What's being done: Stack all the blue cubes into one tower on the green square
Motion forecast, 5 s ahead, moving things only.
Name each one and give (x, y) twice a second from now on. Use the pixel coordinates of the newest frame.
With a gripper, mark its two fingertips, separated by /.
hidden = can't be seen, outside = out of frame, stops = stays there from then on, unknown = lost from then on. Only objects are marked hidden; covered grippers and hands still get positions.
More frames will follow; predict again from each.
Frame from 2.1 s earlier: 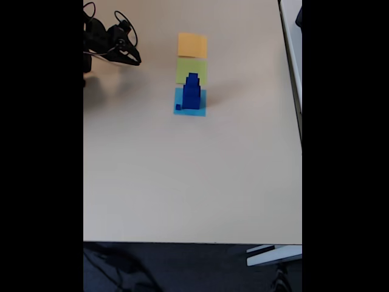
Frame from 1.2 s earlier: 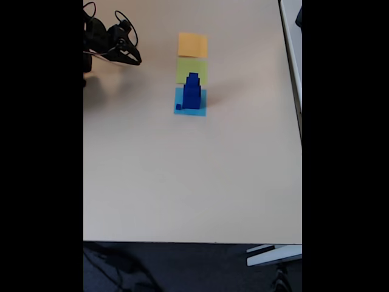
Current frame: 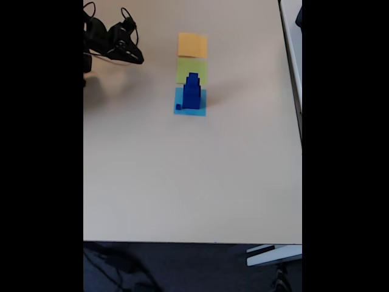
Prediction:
gripper: (140, 66)/(140, 66) (144, 65)/(144, 65) (144, 69)/(144, 69) (152, 67)/(152, 67) (157, 73)/(157, 73) (161, 81)/(161, 81) (162, 88)/(162, 88) (163, 95)/(162, 96) (165, 99)/(164, 101) (166, 103)/(165, 105) (171, 104)/(170, 107)

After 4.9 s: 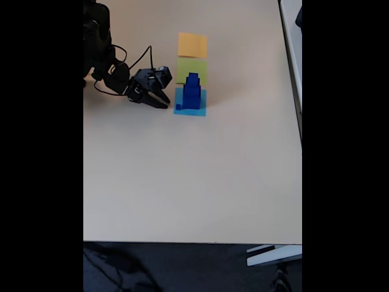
smallest blue cube: (178, 107) (178, 107) (178, 107) (178, 107) (178, 107) (178, 107) (178, 107) (179, 106) (176, 104) (166, 99) (170, 88)
gripper: (170, 104)/(169, 106) (173, 104)/(172, 105) (174, 103)/(172, 110) (178, 104)/(175, 112) (180, 105)/(177, 113) (182, 106)/(179, 114) (182, 106)/(180, 111) (182, 105)/(181, 106) (179, 104)/(179, 105) (169, 99)/(169, 101) (173, 89)/(173, 91)

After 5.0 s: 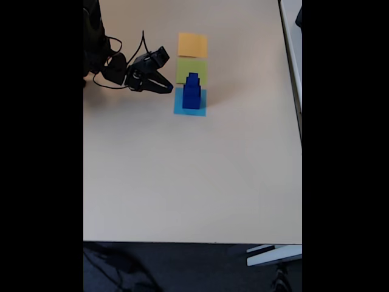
smallest blue cube: (170, 88) (171, 82) (174, 78) (178, 75) (182, 71) (187, 69) (192, 74) stops
gripper: (173, 89)/(173, 91) (174, 84)/(174, 85) (177, 80)/(177, 81) (185, 77)/(185, 78) (186, 72)/(185, 74) (192, 69)/(192, 70) (194, 75)/(194, 76) (200, 72)/(200, 73) stops

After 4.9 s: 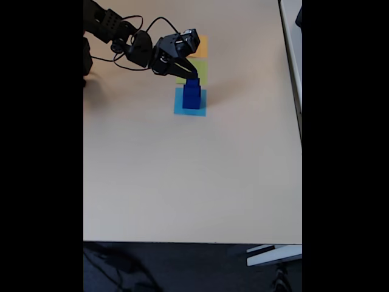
gripper: (198, 74)/(198, 75) (198, 74)/(198, 76) (199, 73)/(199, 76) (200, 73)/(199, 78) (200, 65)/(200, 65) (190, 39)/(190, 39) (168, 42)/(168, 42) (159, 55)/(159, 55) (152, 64)/(152, 64) (140, 74)/(140, 74) (139, 74)/(139, 74)

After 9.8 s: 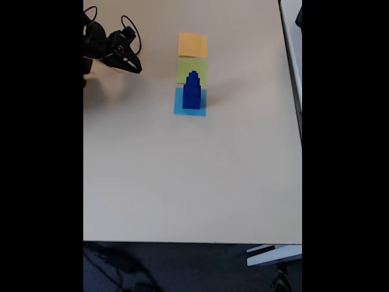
gripper: (139, 74)/(139, 74) (144, 69)/(144, 69) (157, 56)/(157, 56) (160, 54)/(160, 54) (170, 52)/(170, 52) (182, 52)/(183, 53) (190, 59)/(190, 61) (192, 70)/(192, 72) (197, 65)/(197, 68) (200, 60)/(200, 65) (197, 65)/(197, 74)

